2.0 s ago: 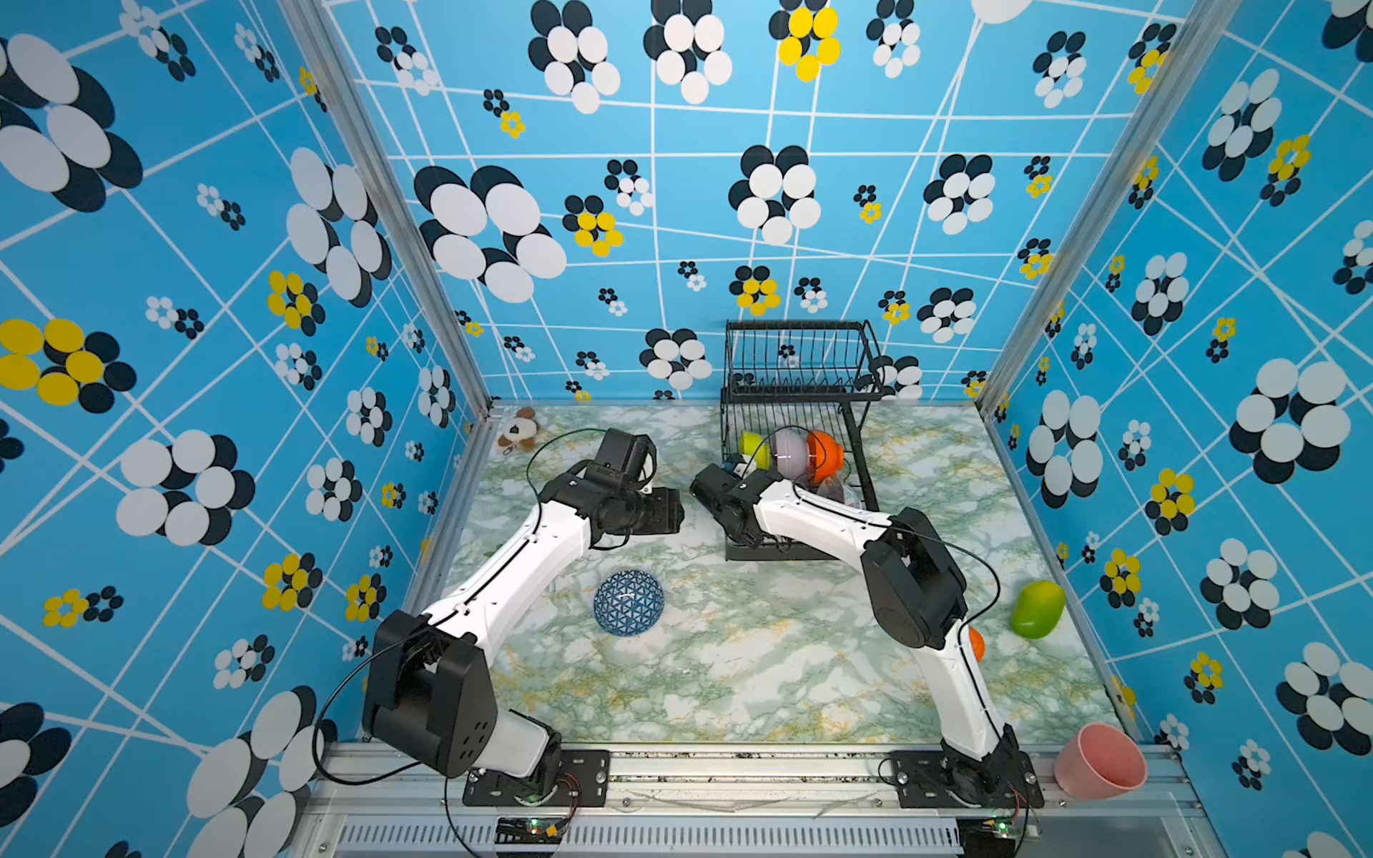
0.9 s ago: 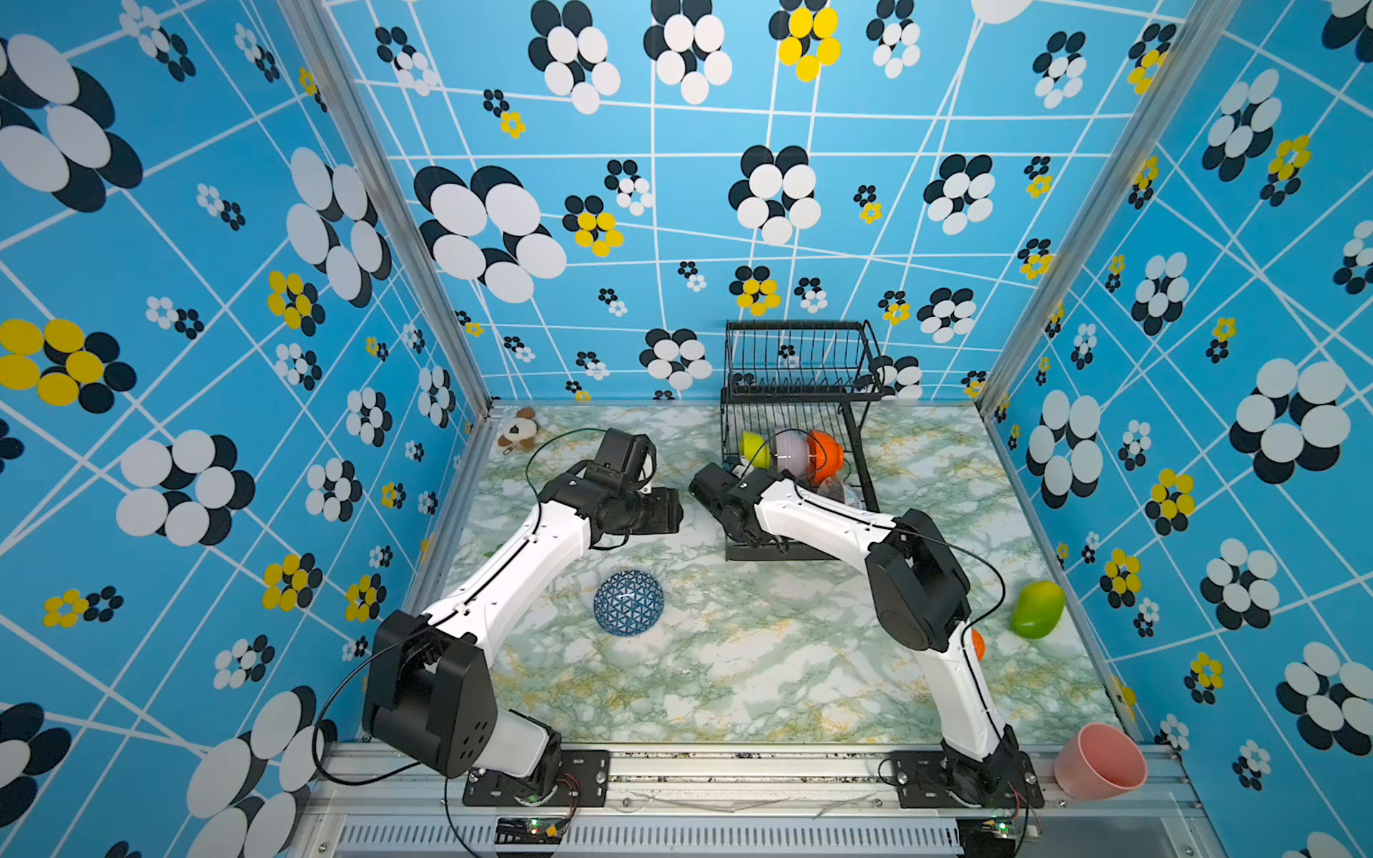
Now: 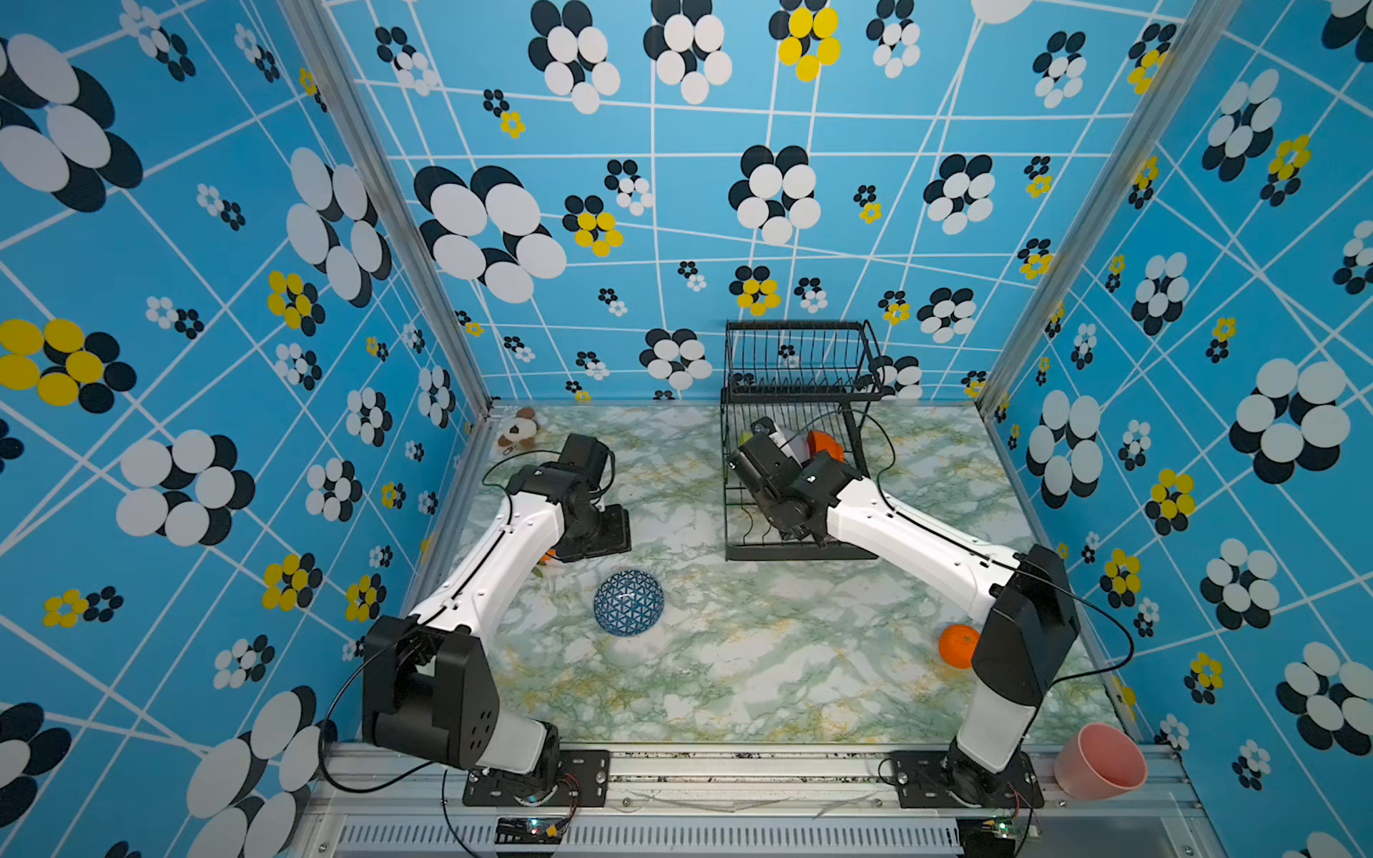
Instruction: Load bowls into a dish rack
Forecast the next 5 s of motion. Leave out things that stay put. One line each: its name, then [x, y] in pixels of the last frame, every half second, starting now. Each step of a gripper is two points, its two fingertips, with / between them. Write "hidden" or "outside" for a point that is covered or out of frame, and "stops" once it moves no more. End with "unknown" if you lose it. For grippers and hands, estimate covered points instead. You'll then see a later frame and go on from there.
blue patterned bowl: [629, 603] [629, 603] [629, 603] [629, 603] [626, 601] [631, 590] [651, 557] [680, 508] [708, 536] stops
robot's left gripper: [593, 553]/[628, 546] [579, 601]/[608, 592] [584, 613]/[605, 606] [589, 615]/[600, 612] [593, 614]/[597, 613] [598, 605]/[601, 604] [616, 543]/[618, 543] [650, 514]/[652, 513] [677, 539]/[679, 539] stops
robot's right gripper: [778, 488]/[824, 466] [781, 498]/[827, 477] [781, 499]/[828, 478] [785, 507]/[833, 487] [787, 508]/[835, 488] [788, 509]/[836, 489] [790, 506]/[838, 487] [789, 499]/[838, 486] [759, 519]/[795, 509] [739, 529]/[764, 525] [740, 534]/[756, 532]

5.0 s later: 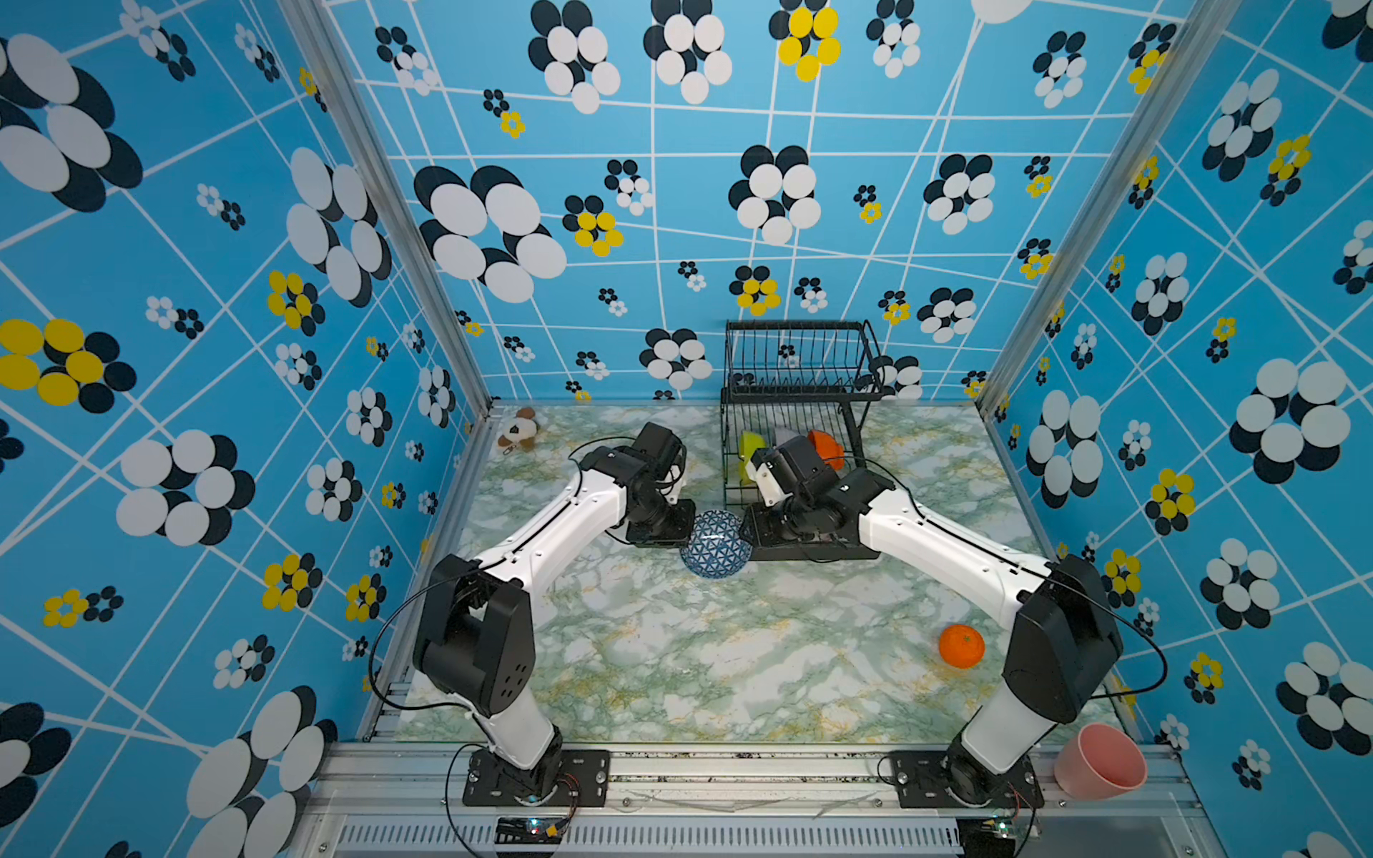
blue patterned bowl: [717, 543] [720, 541] [723, 540] [727, 534] [736, 512] [745, 498] [754, 505] [757, 509] [757, 511] hidden hidden
robot's left gripper: [685, 544]/[687, 544] [689, 542]/[691, 542] [689, 541]/[691, 541] [676, 540]/[706, 540] [650, 518]/[684, 515] stops
robot's right gripper: [740, 534]/[756, 532] [745, 535]/[748, 535] [745, 536]/[748, 535] [751, 530]/[754, 530] [772, 508]/[775, 507] [777, 482]/[780, 480] stops

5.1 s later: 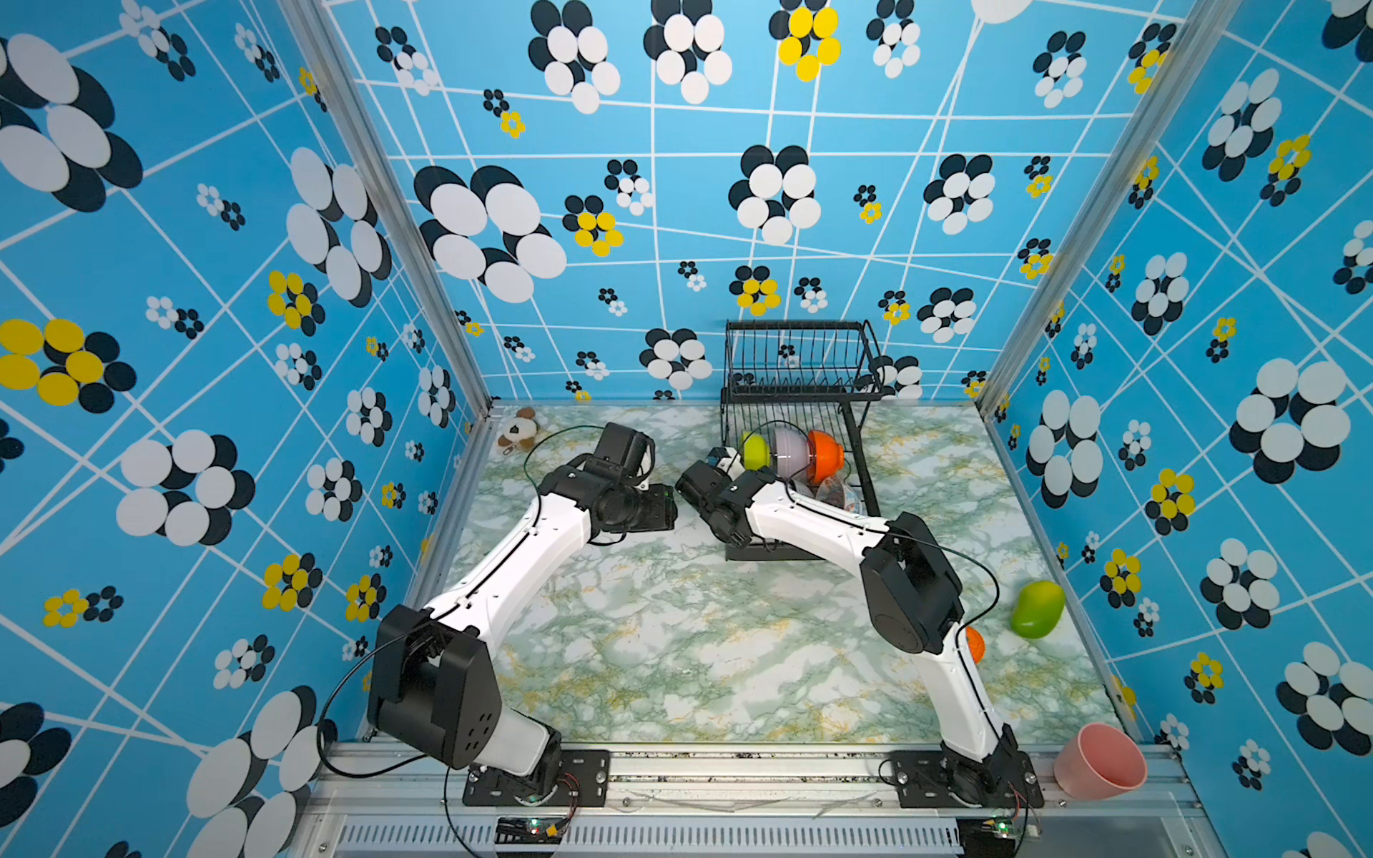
robot's right gripper: [781, 483]/[783, 481] [776, 482]/[777, 480] [772, 481]/[773, 479] [769, 482]/[770, 480] [767, 481]/[769, 479] [766, 482]/[768, 480] [766, 484]/[768, 481] [762, 488]/[766, 484] [760, 490]/[764, 485] [757, 495]/[764, 487] [750, 501]/[765, 487]

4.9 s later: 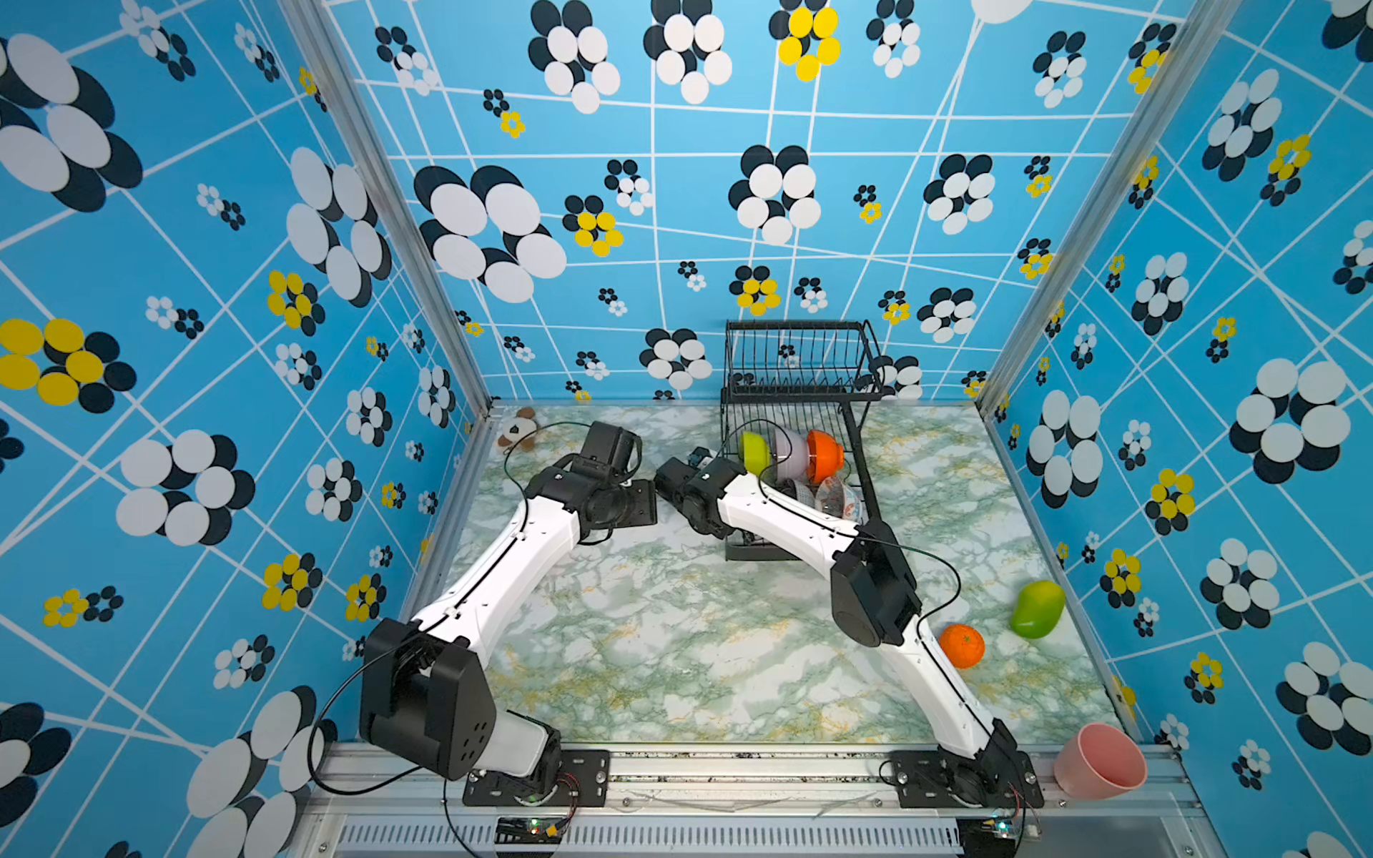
robot's left gripper: [620, 510]/[654, 506] [620, 510]/[654, 506] [620, 510]/[655, 506] [620, 510]/[655, 506] [619, 506]/[654, 502] [619, 505]/[654, 501] [592, 490]/[635, 485] [560, 471]/[615, 464] [496, 503]/[555, 482] [501, 527]/[559, 510] [522, 526]/[578, 518]
robot's right gripper: [752, 499]/[764, 487] [745, 506]/[766, 487] [738, 509]/[768, 484] [730, 502]/[770, 474] [732, 499]/[779, 472] [754, 484]/[808, 470] [831, 475]/[885, 479] [916, 470]/[961, 492] [932, 491]/[981, 510] [927, 505]/[977, 520] [901, 515]/[949, 521]

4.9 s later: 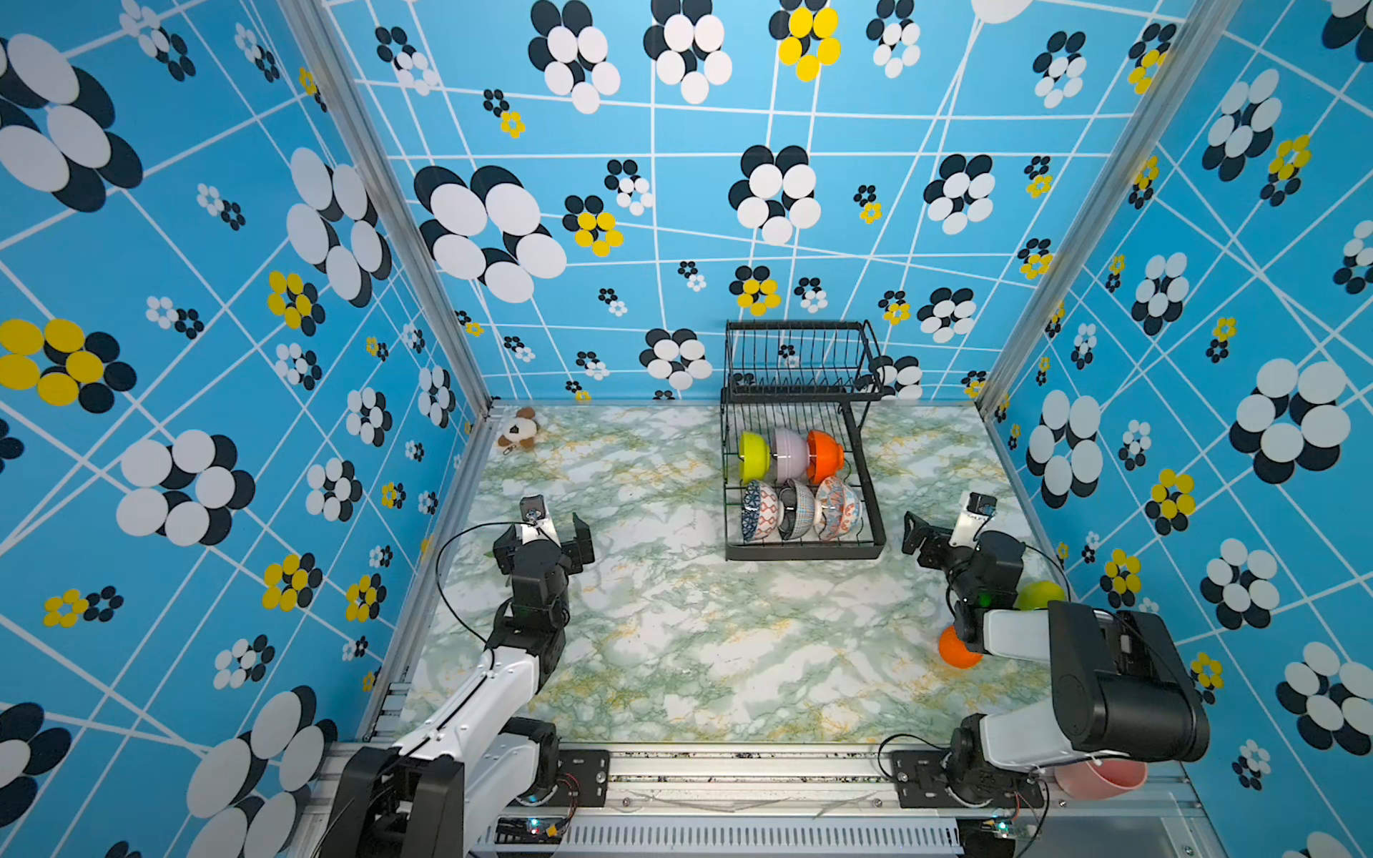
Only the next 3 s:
robot's left gripper: [516, 526]/[573, 517] [543, 523]/[596, 521] stops

